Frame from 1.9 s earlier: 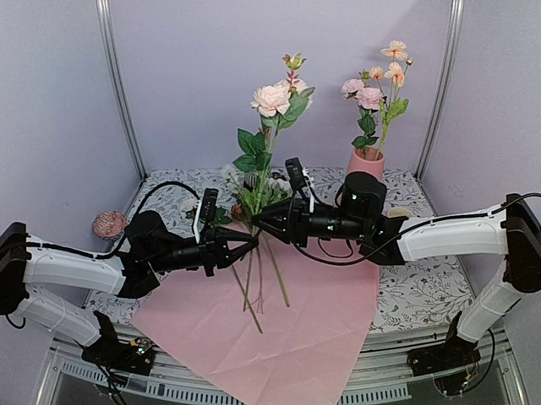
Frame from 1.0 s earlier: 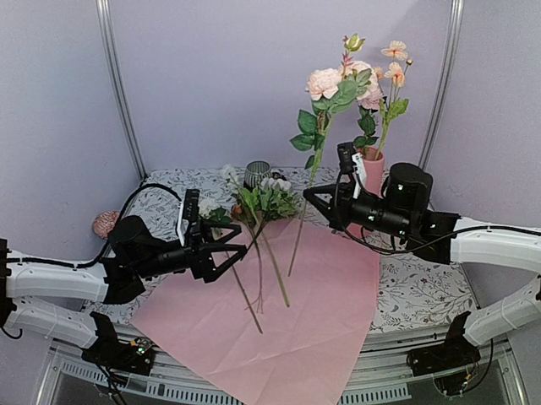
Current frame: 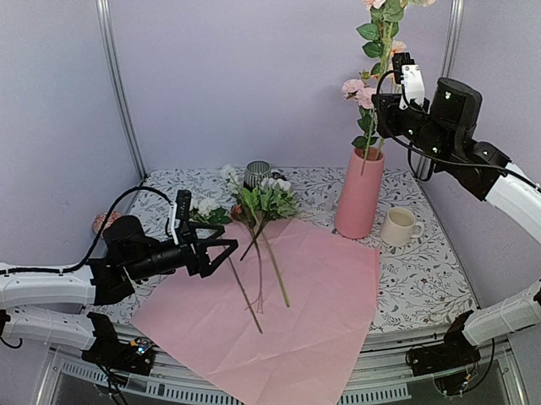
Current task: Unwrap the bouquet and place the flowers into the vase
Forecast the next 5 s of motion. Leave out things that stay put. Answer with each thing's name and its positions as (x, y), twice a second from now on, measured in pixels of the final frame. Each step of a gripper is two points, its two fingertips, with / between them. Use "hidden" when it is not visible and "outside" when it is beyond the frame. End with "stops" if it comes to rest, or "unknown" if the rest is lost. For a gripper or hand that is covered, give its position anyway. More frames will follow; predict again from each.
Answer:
pale pink rose stem: (380, 42) (380, 30) (383, 46) (380, 112) (379, 127) stops
robot's left gripper: (223, 228)/(237, 243) (221, 232)/(234, 244) (220, 232)/(234, 243) (220, 232)/(234, 243) (220, 235)/(235, 246) (214, 237)/(232, 244) (212, 251)/(233, 254) (209, 259)/(232, 258) (211, 266)/(233, 263) (223, 273)/(242, 270) (230, 274)/(245, 272)
robot's right gripper: (374, 97)/(375, 97) (373, 75)/(375, 75) (381, 86)/(382, 86) (376, 144)/(383, 144) (369, 154)/(389, 154) (352, 187)/(370, 183) (314, 217)/(329, 208) (302, 217)/(318, 209) (301, 227)/(317, 219) (299, 228)/(315, 219) (298, 231)/(314, 222)

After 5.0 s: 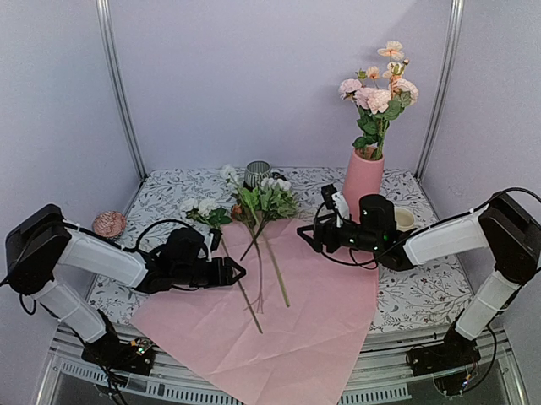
white rose stem: (222, 246) (222, 246) (222, 246) (222, 246) (222, 246) (220, 242) (216, 236) (218, 221) (225, 199) (231, 177) (234, 174)
robot's left gripper: (229, 274)/(245, 272) (227, 271)/(241, 268) (226, 260)/(243, 253) (224, 266)/(240, 260) (227, 265)/(242, 260) (231, 265)/(239, 263) (228, 264)/(229, 264) (219, 247)/(220, 247) (226, 244)/(227, 244) (229, 234)/(229, 234) (234, 238)/(234, 238)
robot's right gripper: (298, 231)/(314, 221) (297, 232)/(313, 222) (296, 233)/(313, 222) (296, 232)/(313, 222) (296, 233)/(312, 222) (296, 233)/(312, 222) (295, 233)/(312, 222) (295, 233)/(312, 222) (291, 238)/(306, 225) (290, 228)/(297, 216) (273, 247)/(275, 231)

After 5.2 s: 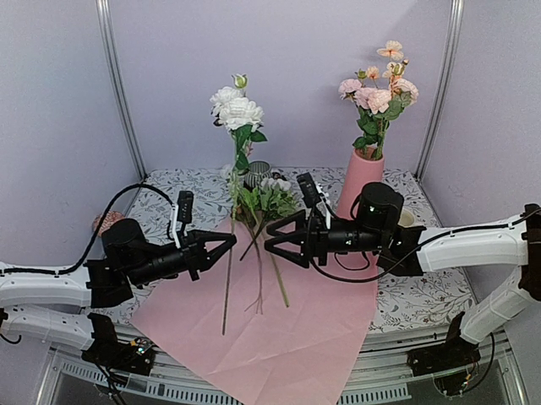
white rose stem: (235, 173) (239, 172) (249, 180) (263, 171) (386, 62) (395, 35) (389, 40) (373, 72) (361, 103) (355, 120) (352, 120)
robot's left gripper: (235, 239)/(235, 239) (238, 241)/(238, 241) (243, 247)/(243, 247) (242, 241)/(251, 261) (234, 233)/(246, 251) (236, 237)/(250, 254) (236, 237)/(250, 253) (235, 236)/(249, 252) (235, 239)/(250, 255) (235, 239)/(250, 255) (234, 238)/(249, 246)
robot's right gripper: (265, 246)/(267, 231) (242, 227)/(244, 219) (236, 224)/(237, 220) (248, 216)/(249, 215) (361, 102)/(363, 101) (390, 52)/(392, 52) (383, 69)/(385, 68) (365, 96)/(367, 95) (363, 132)/(367, 131) (357, 135)/(377, 134) (345, 150)/(362, 146)

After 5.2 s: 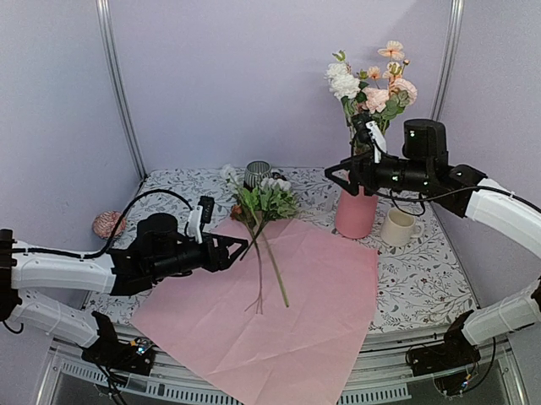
robot's left gripper: (233, 240)/(247, 243) (235, 249)/(250, 249) (238, 249)/(255, 250) (243, 250)/(260, 251) (235, 246)/(256, 249) (240, 244)/(254, 246) (248, 247)/(252, 248) (251, 236)/(253, 236) (263, 235)/(265, 234) (279, 251)/(289, 248) (269, 243)/(289, 239)
robot's right gripper: (326, 173)/(340, 165) (305, 213)/(318, 203) (310, 235)/(325, 225) stops

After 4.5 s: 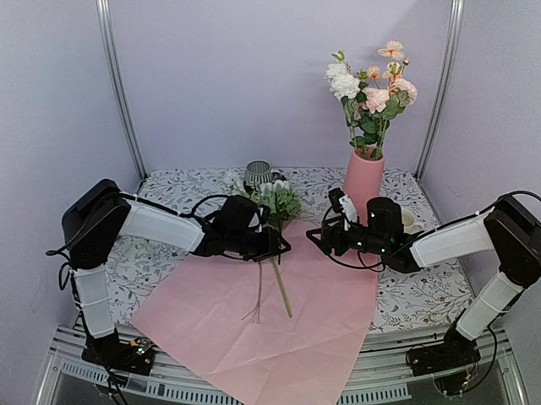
white poppy with light green stem: (260, 230) (260, 231) (260, 231) (260, 231) (260, 231) (260, 231) (259, 228) (251, 212) (234, 213) (234, 186) (249, 158)
robot's left gripper: (279, 251)/(289, 248) (269, 243)/(289, 239) (253, 244)/(273, 242) (247, 243)/(261, 241) (256, 250)/(268, 247) (261, 250)/(269, 248) (266, 247)/(269, 246) (252, 226)/(255, 225) (224, 235)/(226, 235) (218, 222)/(219, 222) (218, 217)/(218, 218)
robot's right gripper: (308, 233)/(322, 224) (308, 234)/(322, 224) (308, 234)/(322, 225) (308, 235)/(322, 225) (308, 235)/(322, 225) (308, 235)/(323, 225) (308, 235)/(323, 226) (308, 235)/(323, 225) (307, 235)/(321, 225) (273, 216)/(284, 207) (252, 185)/(256, 178)

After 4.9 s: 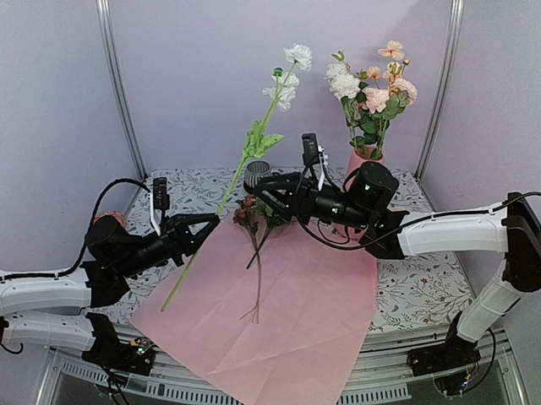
white poppy with light green stem: (248, 159) (260, 156) (272, 153) (330, 107) (411, 37) (425, 35) (398, 73) (379, 102) (376, 115) stops
robot's left gripper: (218, 217)/(218, 218) (219, 220)/(219, 221) (225, 220)/(226, 231) (217, 215)/(225, 233) (215, 216)/(225, 233) (216, 217)/(227, 234) (217, 218)/(227, 234) (221, 223)/(233, 239) (224, 227)/(236, 241) stops
robot's right gripper: (255, 189)/(260, 182) (239, 175)/(242, 169) (242, 179)/(242, 178) (304, 154)/(305, 153) (405, 52)/(407, 52) (412, 57)/(415, 57) (383, 84)/(385, 83) (374, 114)/(376, 114) (368, 135)/(372, 134) (361, 149)/(371, 148) (359, 142)/(384, 139)

